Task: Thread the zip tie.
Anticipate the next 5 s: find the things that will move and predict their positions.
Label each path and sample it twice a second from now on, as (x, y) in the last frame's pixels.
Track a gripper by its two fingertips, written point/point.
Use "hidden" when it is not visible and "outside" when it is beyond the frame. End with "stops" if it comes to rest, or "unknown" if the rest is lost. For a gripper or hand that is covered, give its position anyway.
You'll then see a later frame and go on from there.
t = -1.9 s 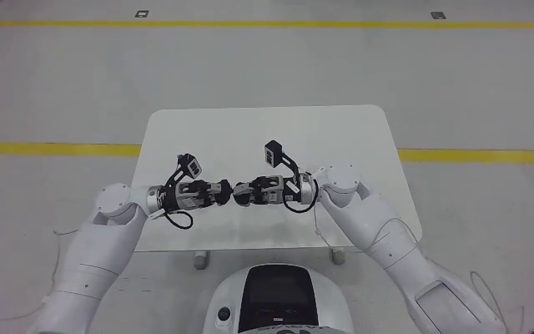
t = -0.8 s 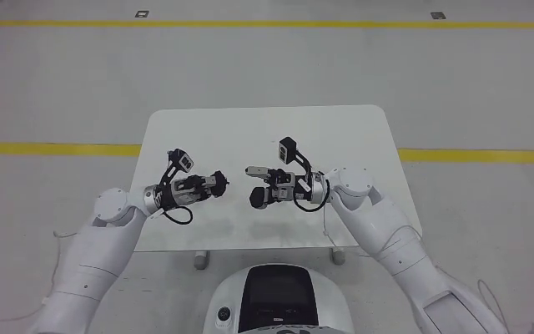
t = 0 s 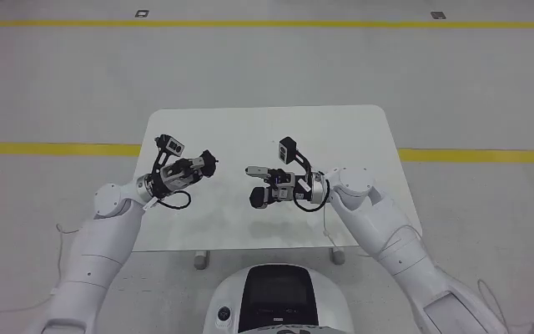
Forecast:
robot's right gripper: (248, 168)/(251, 200) (250, 165)/(255, 196) (263, 173)/(290, 189) (272, 167)/(307, 173) (273, 171)/(311, 171) (293, 172)/(331, 159) (309, 181)/(335, 151) (309, 181)/(335, 151) (309, 185)/(334, 153) (311, 188)/(333, 156) (310, 190)/(331, 159)

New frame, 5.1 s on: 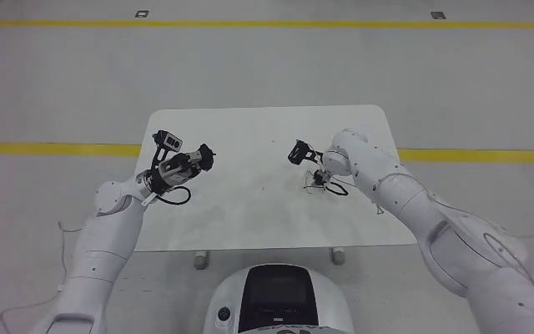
robot's right gripper: (311, 190)/(330, 161) (316, 188)/(324, 176) (314, 191)/(321, 180) (314, 191)/(318, 184) (313, 189)/(316, 185) (313, 189)/(313, 189) (312, 191)/(315, 186) (311, 200)/(320, 186) (311, 199)/(316, 192) (313, 194)/(314, 194) (312, 188)/(313, 188)

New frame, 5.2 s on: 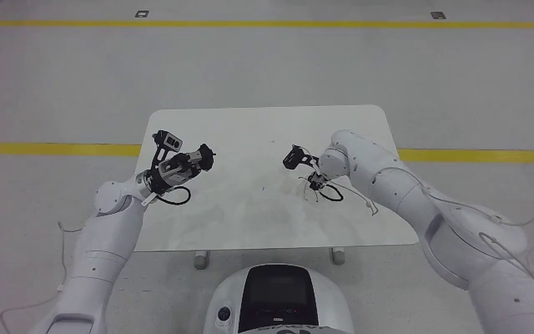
black zip tie: (310, 180) (303, 174) (296, 169) (287, 164) (276, 159) (266, 153) (260, 150) (258, 149) (253, 148) stops
small black eyelet piece: (209, 155) (210, 155) (210, 155) (216, 156) (225, 158) (235, 160) (239, 160) stops
robot's left gripper: (212, 152)/(212, 151) (212, 152)/(212, 151) (212, 152)/(212, 151) (219, 153)/(219, 152) (223, 146)/(222, 145) (239, 157)/(239, 157) stops
robot's right gripper: (312, 187)/(312, 187) (300, 178)/(300, 178) (290, 175)/(291, 175) (278, 153)/(278, 153) (269, 155)/(270, 155) (258, 155)/(258, 154) (259, 150)/(259, 150) (252, 152)/(252, 152) (248, 152)/(249, 151) stops

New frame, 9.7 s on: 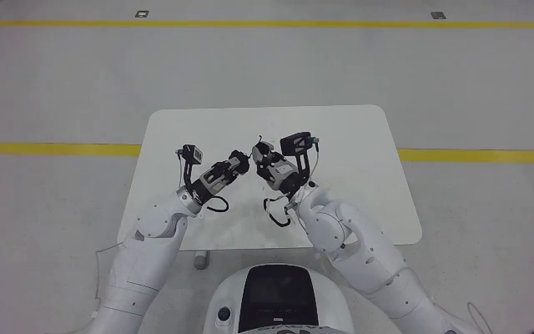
black zip tie: (255, 148) (255, 149) (254, 149) (253, 151) (252, 152) (250, 154) (246, 150) (242, 144) (236, 139) stops
small black eyelet piece: (244, 159) (244, 159) (244, 159) (244, 159) (244, 159) (244, 158) (242, 155) (239, 153) stops
robot's right gripper: (252, 149)/(252, 149) (252, 150)/(252, 150) (251, 151)/(251, 151) (251, 152)/(251, 152) (250, 153)/(250, 153) (250, 153)/(253, 151) (244, 169)/(281, 154) (248, 175)/(291, 146) (246, 179)/(287, 143) (244, 178)/(286, 141) (239, 174)/(274, 142)

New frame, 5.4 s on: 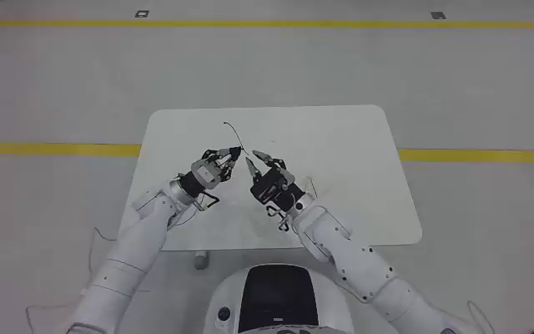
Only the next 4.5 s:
black zip tie: (237, 138) (237, 138) (236, 138) (235, 139) (236, 142) (241, 146) (246, 149) (249, 151) stops
robot's right gripper: (245, 159)/(254, 151) (245, 156)/(248, 153) (244, 156)/(248, 151) (246, 153)/(246, 152) (250, 153)/(251, 153) (256, 155)/(256, 155) (260, 156)/(260, 156) (263, 157)/(263, 156) stops

